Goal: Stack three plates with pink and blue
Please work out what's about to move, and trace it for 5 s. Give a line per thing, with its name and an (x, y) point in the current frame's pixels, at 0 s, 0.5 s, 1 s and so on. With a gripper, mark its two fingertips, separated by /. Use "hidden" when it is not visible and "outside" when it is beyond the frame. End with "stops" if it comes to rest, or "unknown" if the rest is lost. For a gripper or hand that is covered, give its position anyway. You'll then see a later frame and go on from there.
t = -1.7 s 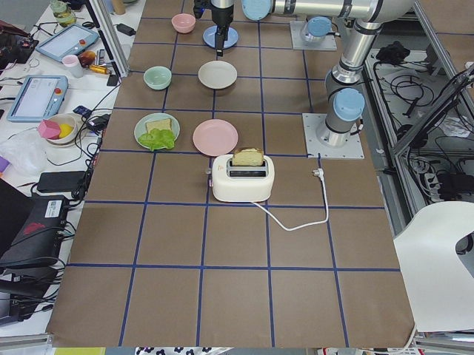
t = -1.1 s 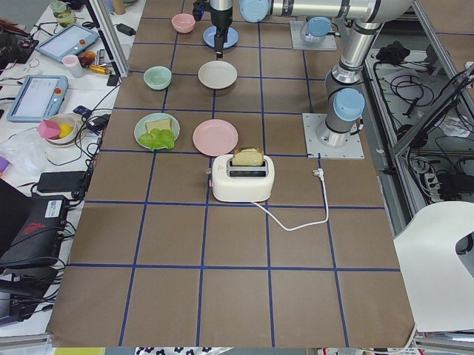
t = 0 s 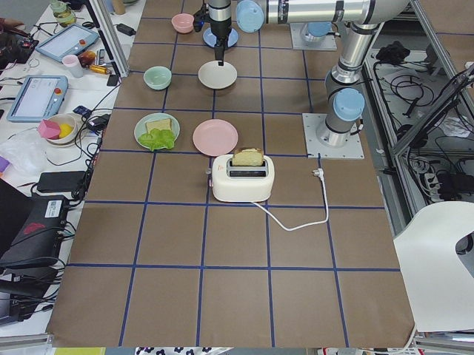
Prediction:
robot's left gripper: (221, 67)/(225, 52) (225, 78)/(229, 64) (230, 89)/(234, 76) (235, 97)/(238, 85) (233, 109)/(237, 99) (232, 116)/(235, 105) (230, 121)/(232, 111) (229, 125)/(231, 116) (227, 126)/(230, 118) (226, 127)/(228, 120) (226, 126)/(226, 124)

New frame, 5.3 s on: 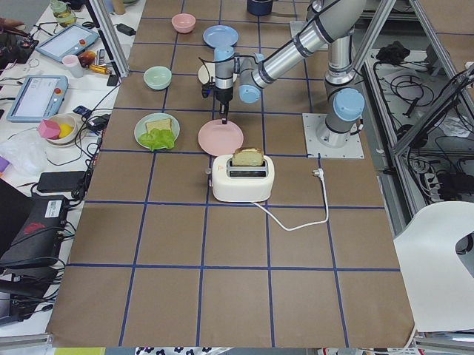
pink plate: (221, 138) (216, 128) (211, 119) (206, 110) (209, 98) (212, 86) (216, 73) stops
robot's left gripper: (225, 125)/(225, 124) (221, 122)/(221, 121) (217, 115)/(217, 114) (214, 102)/(215, 102) (220, 87)/(220, 87) (226, 75)/(226, 75) (230, 67)/(230, 67) (233, 65)/(233, 65) (232, 65)/(233, 64) (234, 68)/(234, 67) (232, 64)/(233, 64)

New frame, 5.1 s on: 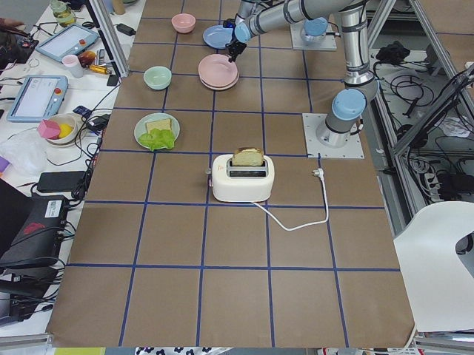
blue plate: (221, 37) (221, 37) (221, 37) (221, 37) (221, 37) (219, 36) (217, 37) (214, 38) (214, 43) (216, 54) (218, 65)
robot's left gripper: (231, 63)/(232, 63) (228, 60)/(235, 59) (224, 54)/(234, 52) (218, 47)/(230, 44) (214, 45)/(227, 41) (215, 51)/(227, 44) (220, 57)/(230, 47) (229, 62)/(236, 48) (234, 62)/(238, 46) stops
robot's right gripper: outside outside (218, 7)/outside (219, 21)/(218, 12) (220, 29)/(219, 22) (219, 30)/(219, 28) (216, 25)/(216, 24) (213, 22)/(213, 22) (217, 37)/(217, 36) (222, 57)/(222, 57) (220, 57)/(220, 52)

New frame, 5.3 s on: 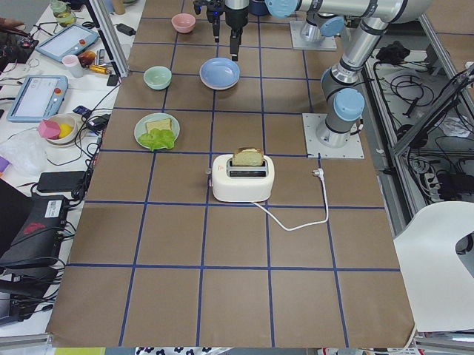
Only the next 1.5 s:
robot's right gripper: (218, 36)/(219, 27) outside outside outside

